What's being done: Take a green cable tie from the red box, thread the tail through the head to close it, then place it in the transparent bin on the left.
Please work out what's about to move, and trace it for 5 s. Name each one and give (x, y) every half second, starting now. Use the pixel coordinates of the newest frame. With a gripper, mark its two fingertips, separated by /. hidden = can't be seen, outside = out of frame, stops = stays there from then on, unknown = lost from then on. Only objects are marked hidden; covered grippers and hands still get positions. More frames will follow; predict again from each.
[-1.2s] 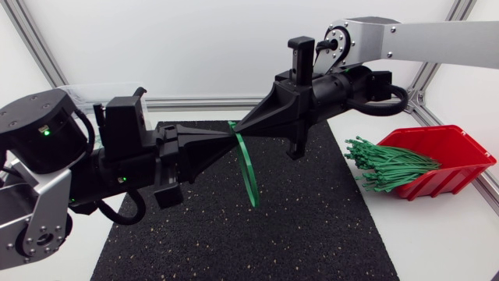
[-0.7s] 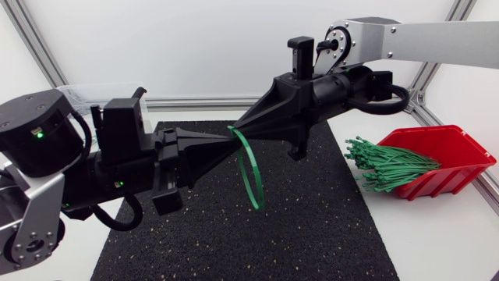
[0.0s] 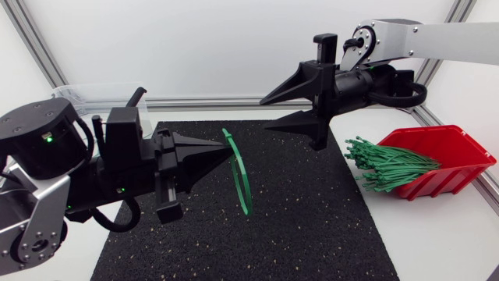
green cable tie: (241, 174) (245, 182) (249, 190) (251, 194) (249, 195) (250, 199) (252, 201) (254, 204) (246, 196) (192, 148) (114, 94)
robot's left gripper: (235, 149)/(235, 150) (247, 165)/(247, 166) (247, 167)/(248, 168) (248, 170)/(249, 170) (247, 171)/(247, 171) (249, 174)/(249, 174) (249, 174)/(249, 175) (252, 179)/(252, 179) (252, 185)/(252, 185) (192, 144)/(193, 144) (101, 84)/(101, 84)
robot's right gripper: (257, 102)/(260, 129) (230, 121)/(236, 145) (233, 138)/(237, 151) (235, 144)/(237, 150) (244, 139)/(245, 146) (236, 148)/(239, 158) (236, 155)/(237, 159) (236, 159)/(236, 159) (234, 163)/(234, 163) (257, 146)/(274, 181) (292, 146)/(320, 153)

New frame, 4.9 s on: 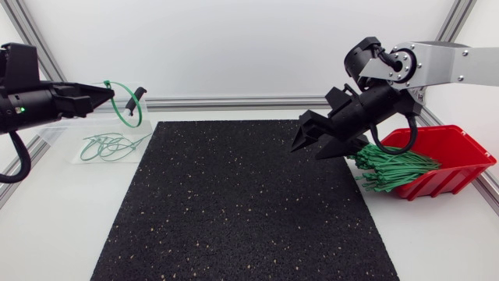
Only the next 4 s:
green cable tie: (126, 104) (66, 55) (91, 95) (115, 133) (115, 140) stops
robot's left gripper: (119, 97)/(119, 97) (52, 49)/(52, 49) (79, 90)/(80, 89) (77, 102)/(105, 98) (66, 81)/(103, 77) (79, 103)/(117, 100) (63, 128)/(105, 127) (59, 154)/(102, 154) (63, 175)/(105, 176)
robot's right gripper: (285, 152)/(311, 162) (315, 126)/(348, 128) (322, 141)/(356, 141) (328, 140)/(363, 138) (360, 141)/(396, 137) (378, 154)/(416, 147) (396, 170)/(441, 162) (394, 171)/(441, 165) (390, 170)/(435, 168)

